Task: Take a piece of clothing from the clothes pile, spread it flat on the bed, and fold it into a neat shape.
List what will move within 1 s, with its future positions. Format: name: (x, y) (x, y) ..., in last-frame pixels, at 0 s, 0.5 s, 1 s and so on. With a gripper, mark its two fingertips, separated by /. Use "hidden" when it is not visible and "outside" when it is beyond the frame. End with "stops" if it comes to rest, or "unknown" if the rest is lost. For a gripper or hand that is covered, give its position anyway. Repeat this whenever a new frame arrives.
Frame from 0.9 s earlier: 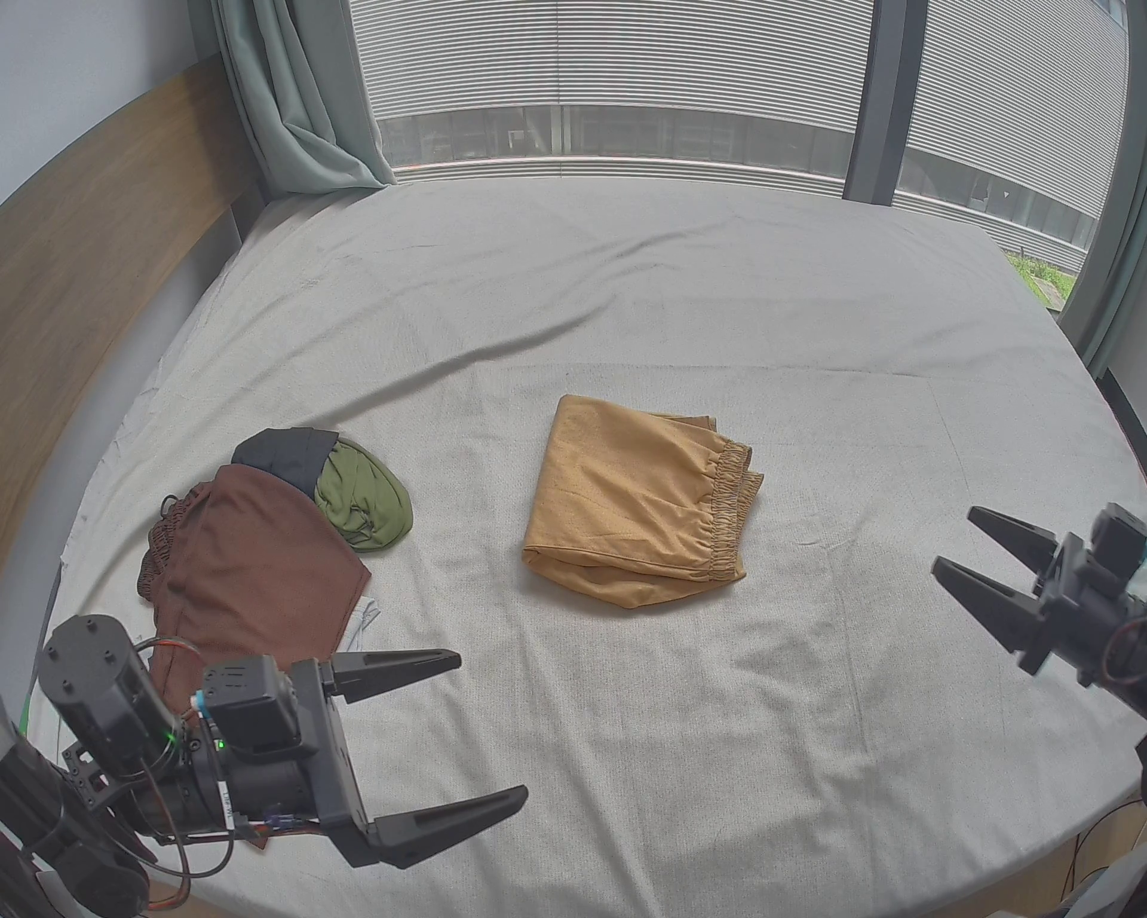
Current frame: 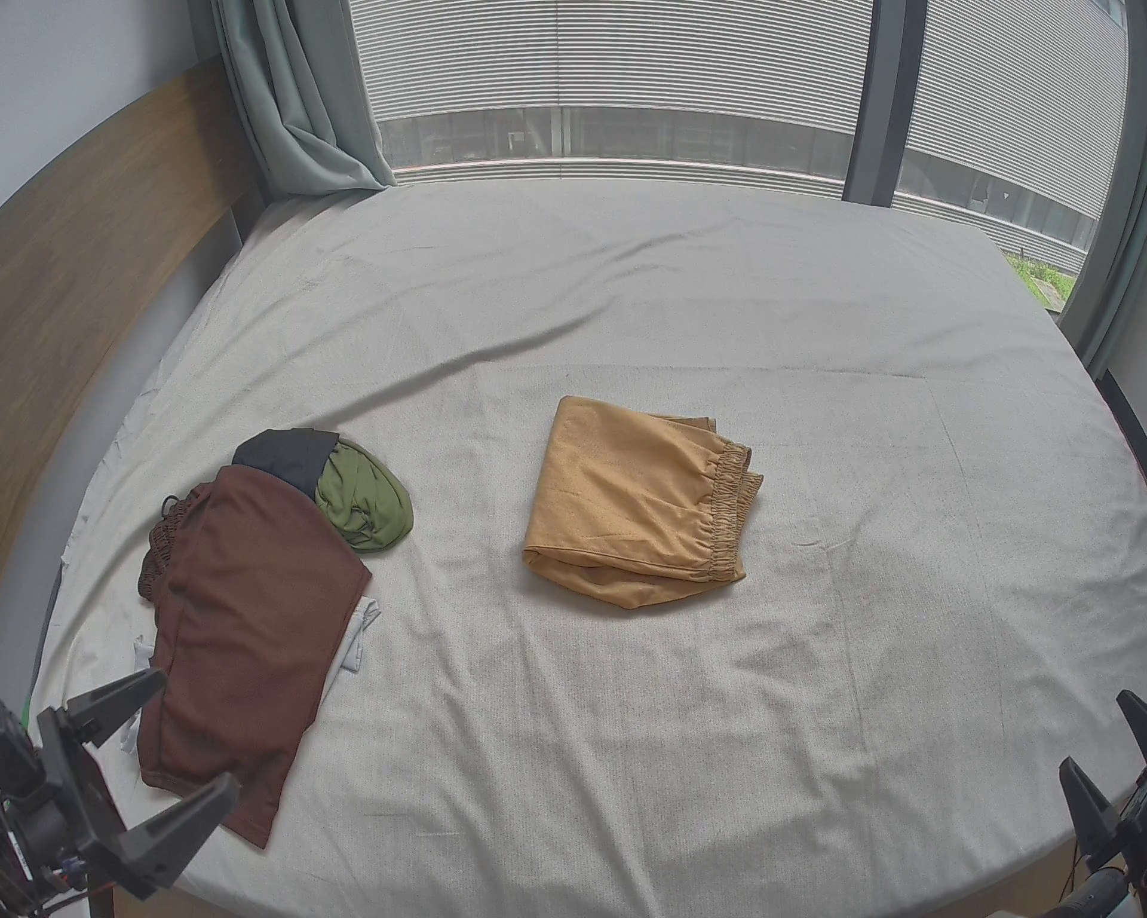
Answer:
robot's left gripper: (163, 677)/(228, 779) (61, 768)/(141, 810) (48, 768)/(128, 810)
robot's right gripper: (1067, 759)/(1121, 693) (1073, 772)/(1135, 724) (1077, 772)/(1138, 728)

